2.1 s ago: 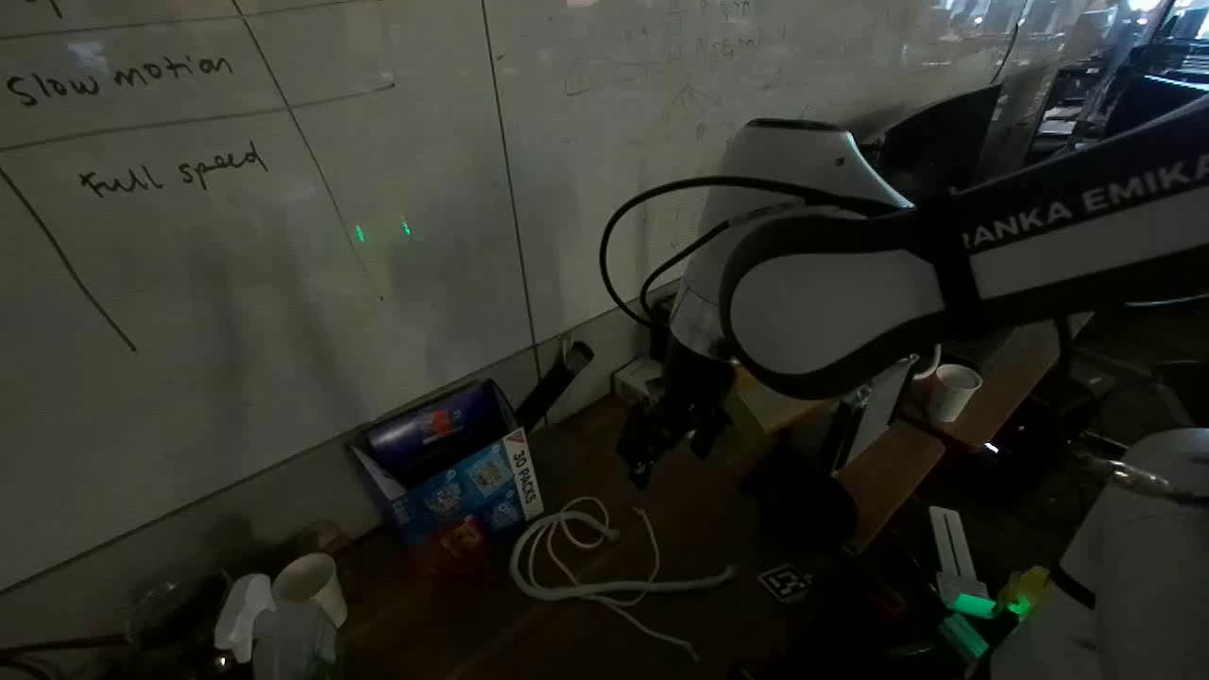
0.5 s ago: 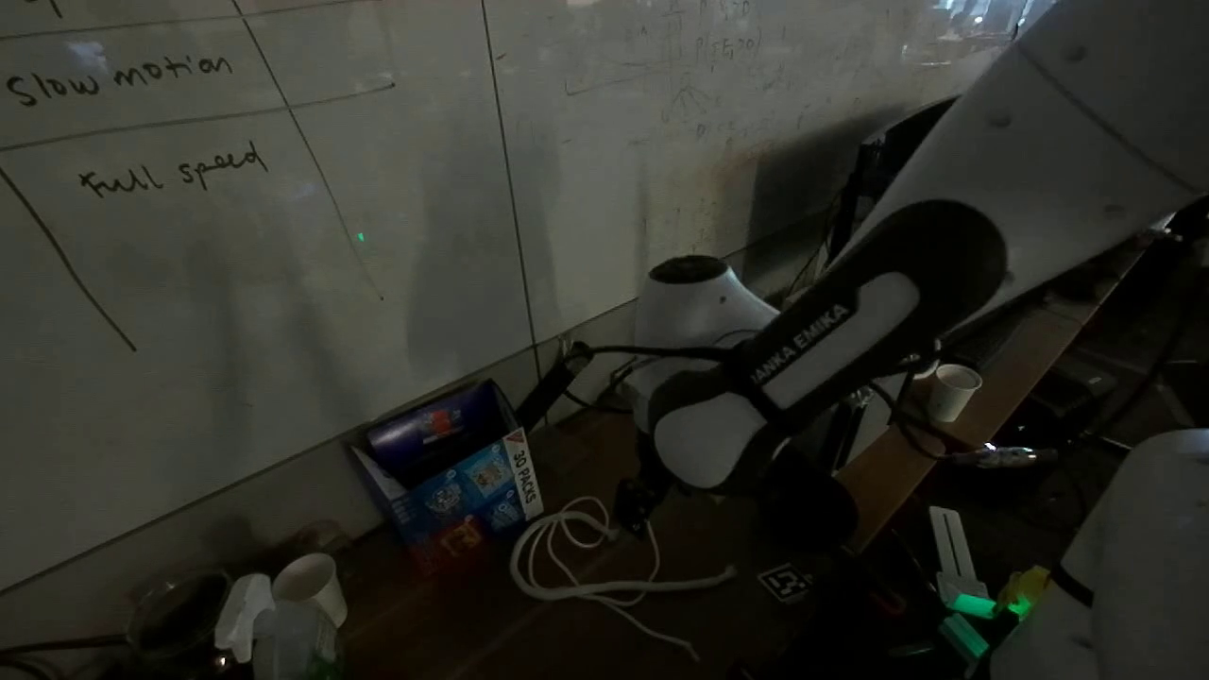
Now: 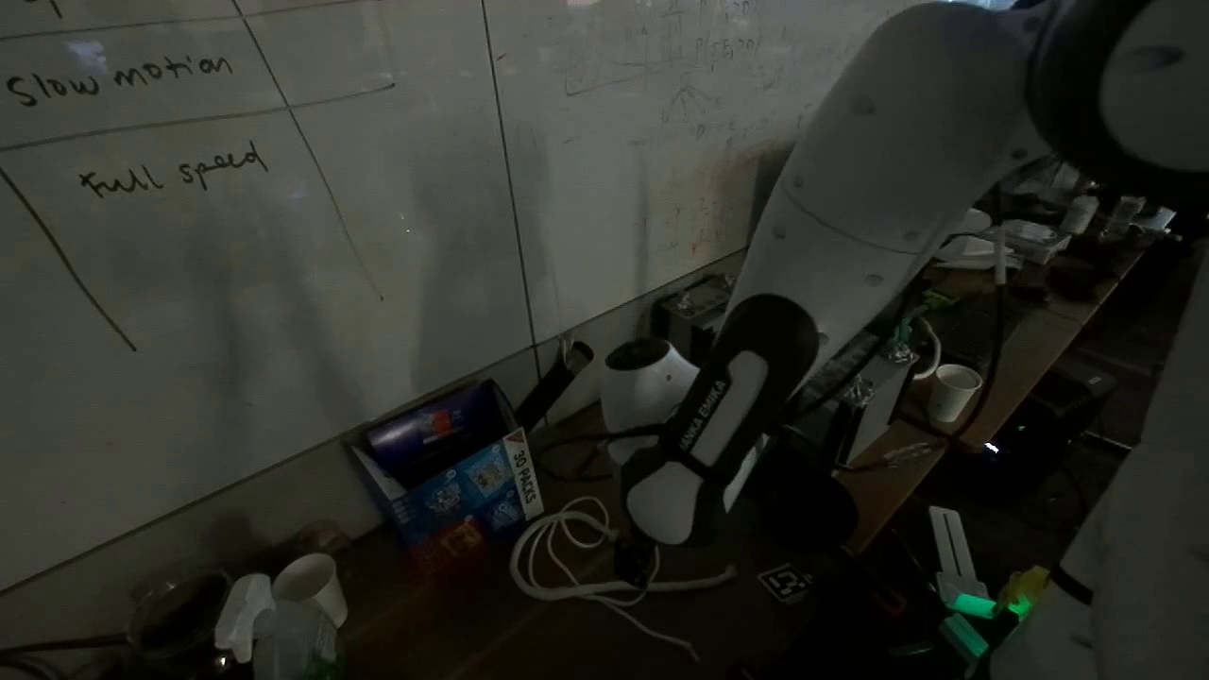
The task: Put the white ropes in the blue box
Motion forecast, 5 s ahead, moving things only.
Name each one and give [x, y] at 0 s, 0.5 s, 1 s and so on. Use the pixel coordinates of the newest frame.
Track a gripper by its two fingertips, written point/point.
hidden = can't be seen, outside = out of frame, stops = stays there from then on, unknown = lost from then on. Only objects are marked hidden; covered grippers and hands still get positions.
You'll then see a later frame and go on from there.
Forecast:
thick white rope: [593, 561] [593, 561] [593, 561] [593, 561] [593, 561] [593, 561] [593, 561] [593, 561] [593, 561] [592, 556] [568, 543]
gripper: [670, 533]/[641, 581] [648, 559]/[633, 609] [616, 563]/[603, 612] [612, 566]/[601, 614] [612, 564]/[603, 611] [611, 566]/[604, 614] [612, 567]/[604, 615] [612, 567]/[604, 615] [610, 573]/[605, 607] [605, 588]/[604, 596] [599, 583]/[598, 589]

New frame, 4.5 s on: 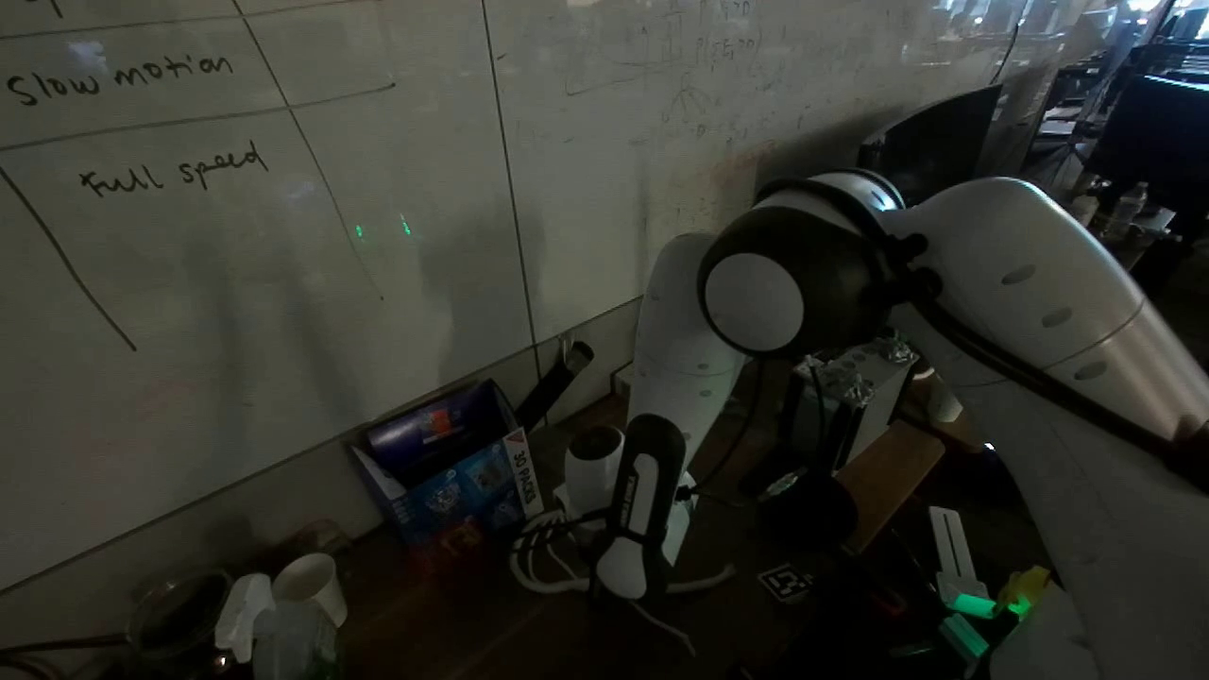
thick white rope: [593, 557] [569, 544] [546, 530] [520, 515] [472, 474] [426, 434] [414, 412] [442, 429] [444, 437] [446, 445] [446, 447]
thin white rope: [612, 570] [596, 566] [580, 561] [563, 557] [538, 550] [513, 543] [510, 530] [520, 540] [520, 545] stops
gripper: [605, 587]/[604, 596] [600, 585]/[599, 590] [558, 536]/[555, 541] [501, 478]/[496, 483] [440, 409]/[433, 413] [395, 338]/[386, 340] [398, 299]/[391, 300] [435, 331]/[429, 332] [453, 354]/[448, 356] [453, 362]/[447, 364] [447, 365]/[441, 367]

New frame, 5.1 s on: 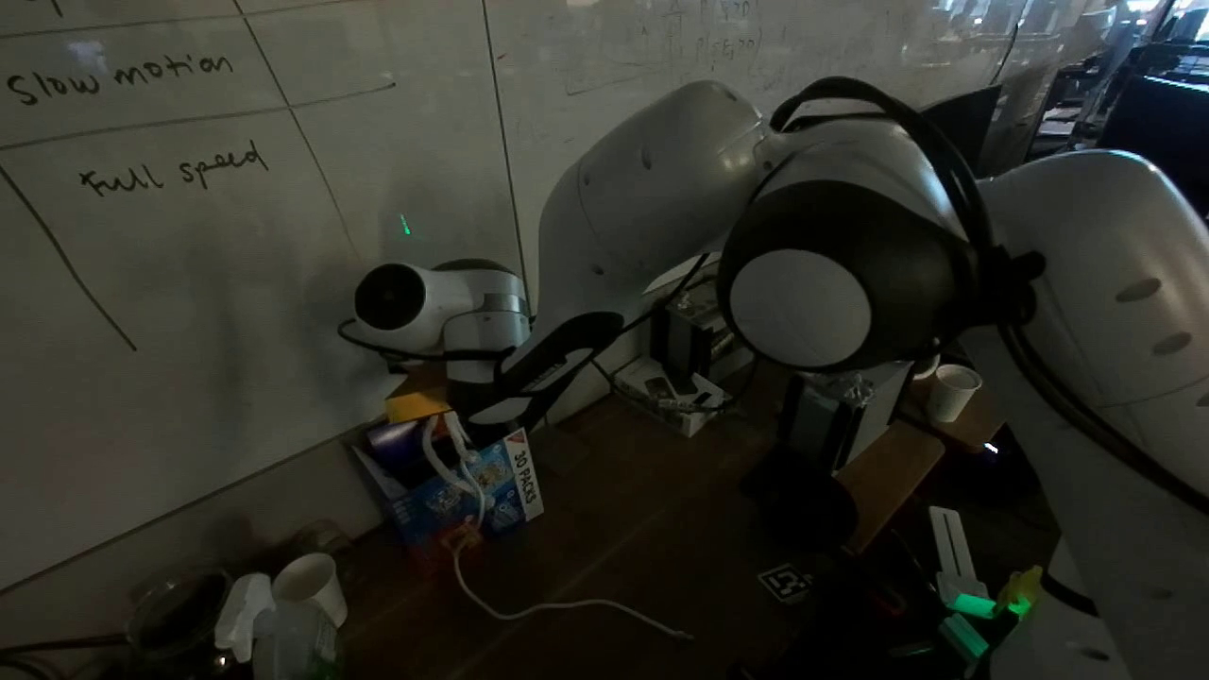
thick white rope: [446, 448] [435, 450] [425, 450] [423, 435] [426, 431] [423, 432] [425, 434] [435, 455] [440, 465] stops
gripper: [444, 365]/[438, 366] [399, 367]/[393, 369] [387, 387]/[381, 391] [400, 369]/[394, 374] [398, 362]/[393, 367] [410, 375]/[406, 380] [436, 386]/[432, 390] [450, 389]/[438, 404] [464, 382]/[434, 418] [468, 390]/[428, 428] [478, 420]/[431, 460]

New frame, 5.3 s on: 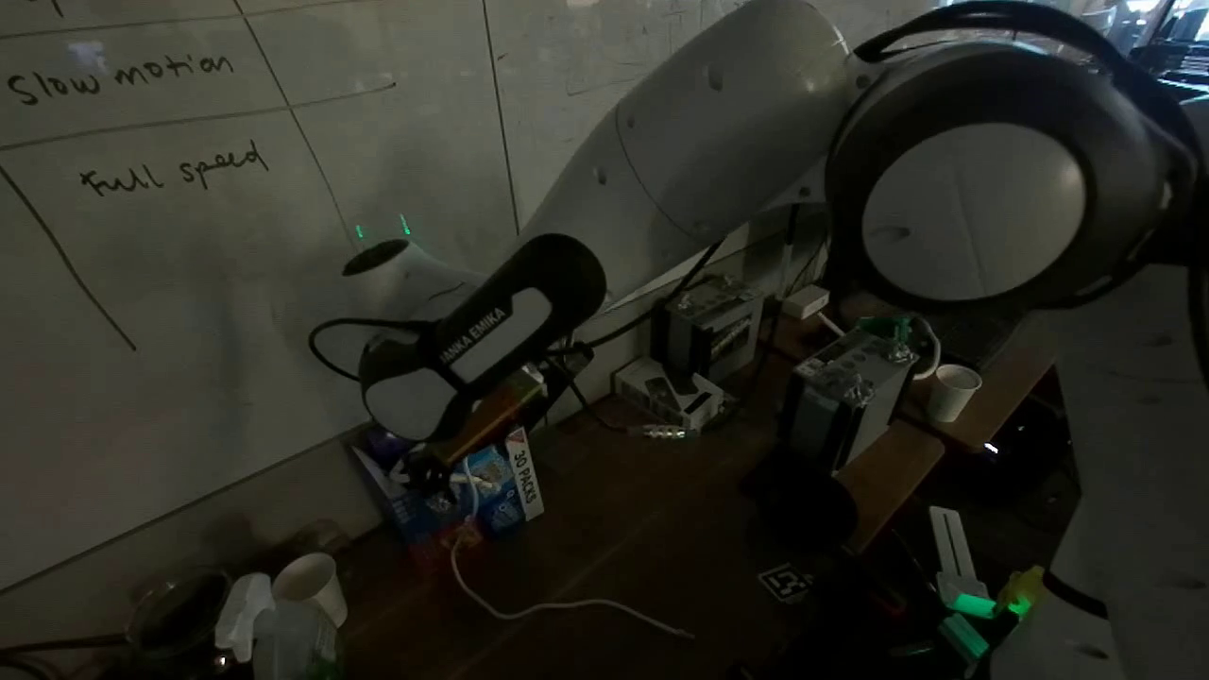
gripper: [501, 451]/[454, 493] [566, 507]/[533, 554] [602, 530]/[578, 577] [619, 558]/[599, 604] [633, 570]/[614, 617] [632, 582]/[613, 630] [629, 585]/[611, 633] [629, 586]/[611, 634] [622, 593]/[610, 625] [614, 607]/[612, 612] [605, 602]/[603, 608]

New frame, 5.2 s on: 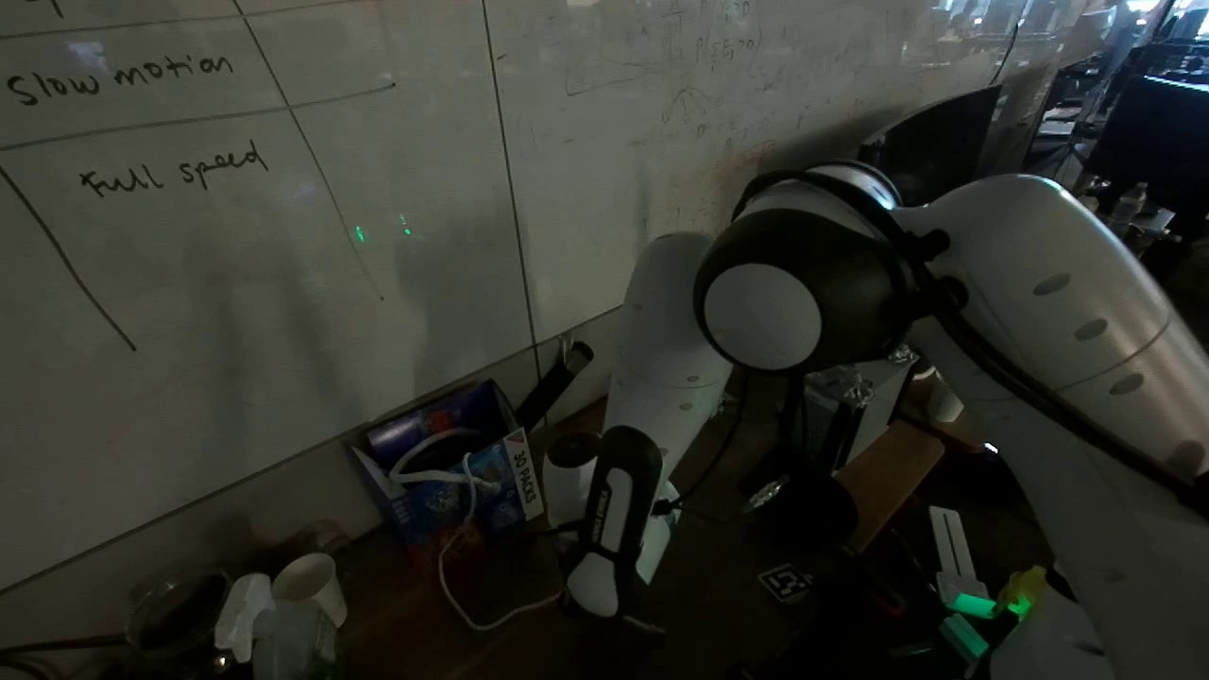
thin white rope: [512, 565] [485, 549] [485, 516] [481, 497] [475, 484] [473, 477] [476, 483] [481, 491] stops
gripper: [588, 597]/[585, 602] [537, 550]/[534, 555] [489, 485]/[485, 489] [457, 452]/[452, 455] [424, 405]/[418, 408] [401, 368]/[395, 371] [433, 382]/[427, 384] [464, 406]/[459, 408] [470, 410]/[465, 413] [485, 406]/[455, 420] [475, 397]/[427, 419]

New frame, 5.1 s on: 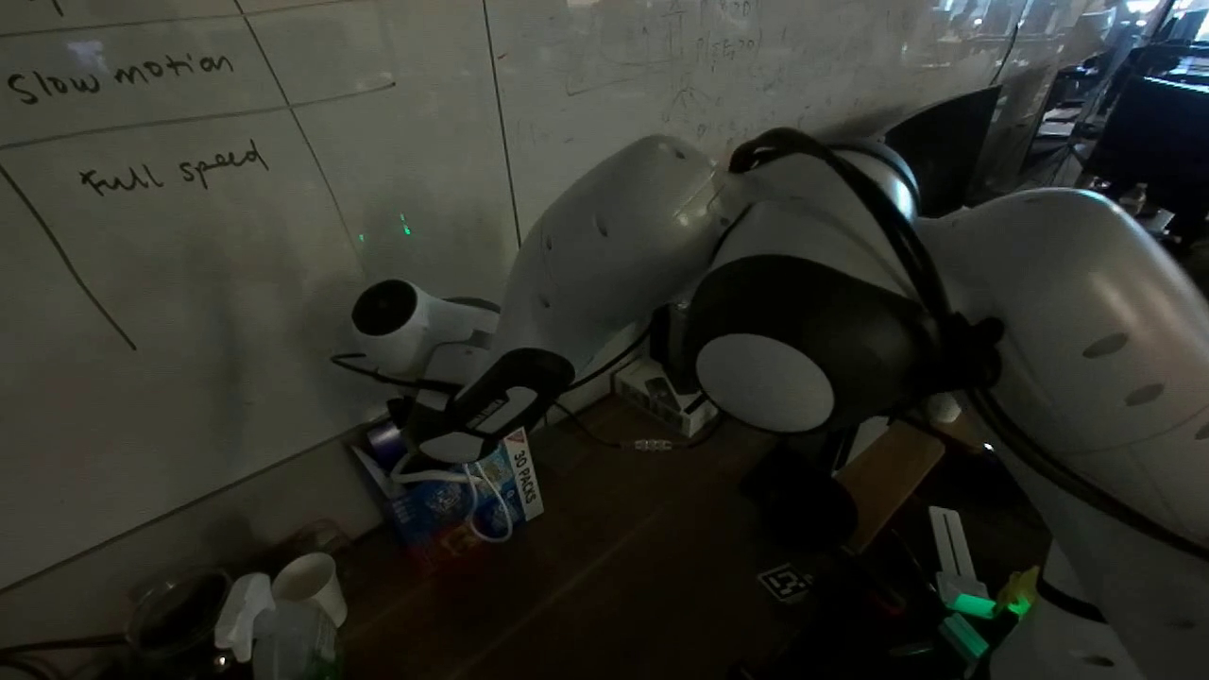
gripper: [474, 397]/[425, 421] [483, 416]/[430, 447] [513, 454]/[460, 489] [537, 472]/[490, 509] [519, 487]/[473, 524] [498, 479]/[454, 517] [495, 465]/[455, 502] [494, 466]/[455, 503] [494, 466]/[458, 501] [489, 481]/[475, 494] [483, 488]/[478, 492]

